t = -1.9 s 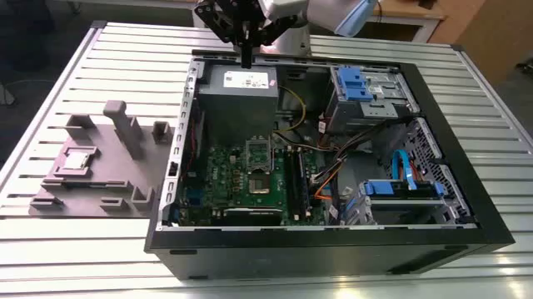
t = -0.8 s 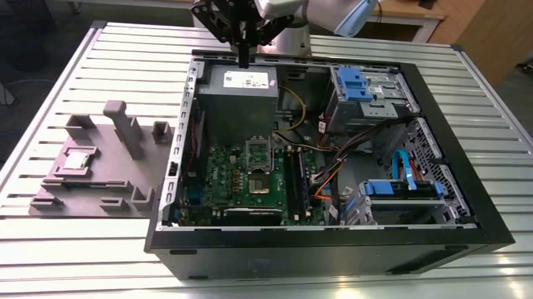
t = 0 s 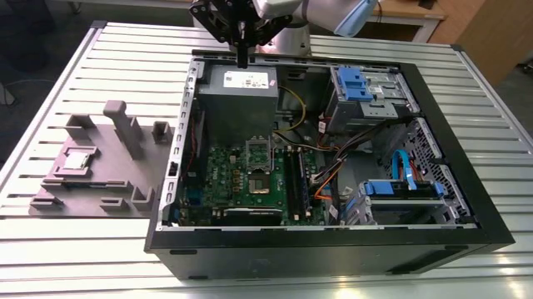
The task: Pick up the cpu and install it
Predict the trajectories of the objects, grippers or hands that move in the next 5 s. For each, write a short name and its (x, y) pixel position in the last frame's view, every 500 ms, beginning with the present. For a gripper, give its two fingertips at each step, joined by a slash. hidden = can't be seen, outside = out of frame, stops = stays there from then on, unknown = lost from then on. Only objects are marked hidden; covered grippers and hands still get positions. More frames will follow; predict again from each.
gripper: (244, 67)/(244, 67) (243, 67)/(243, 67) (241, 67)/(241, 67) (240, 67)/(240, 67) (239, 67)/(239, 67) (238, 67)/(237, 67) (237, 67)/(237, 67) (236, 67)/(236, 67) stops

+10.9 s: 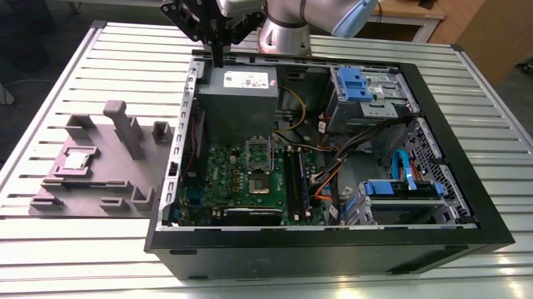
gripper: (220, 67)/(220, 67) (219, 67)/(219, 67) (217, 67)/(217, 67) (215, 67)/(215, 67) (213, 67)/(213, 67) (211, 67)/(210, 67) (207, 67)/(207, 67) (203, 67)/(203, 67) (201, 67)/(201, 67) stops

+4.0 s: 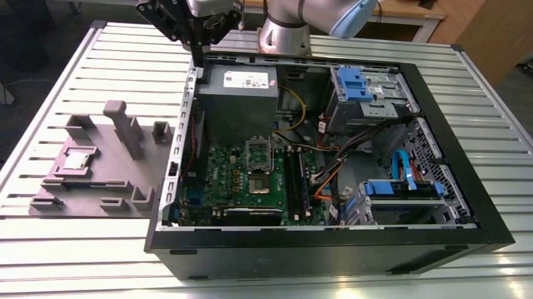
gripper: (201, 67)/(201, 67) (200, 67)/(199, 67) (198, 68)/(198, 68) (197, 68)/(197, 68) (196, 68)/(195, 68) (194, 69)/(194, 69) (193, 69)/(193, 69) stops

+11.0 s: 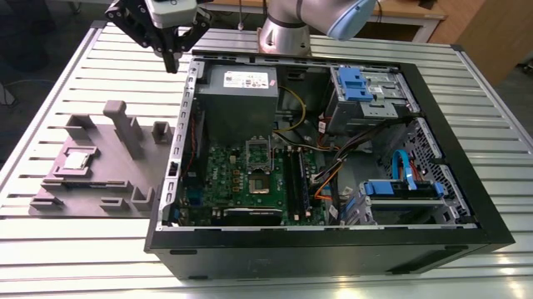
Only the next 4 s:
gripper: (174, 74)/(174, 74) (174, 74)/(173, 74) (172, 74)/(172, 74) (169, 75)/(169, 75) (167, 75)/(167, 75) (166, 75)/(165, 75) (164, 75)/(164, 75) stops

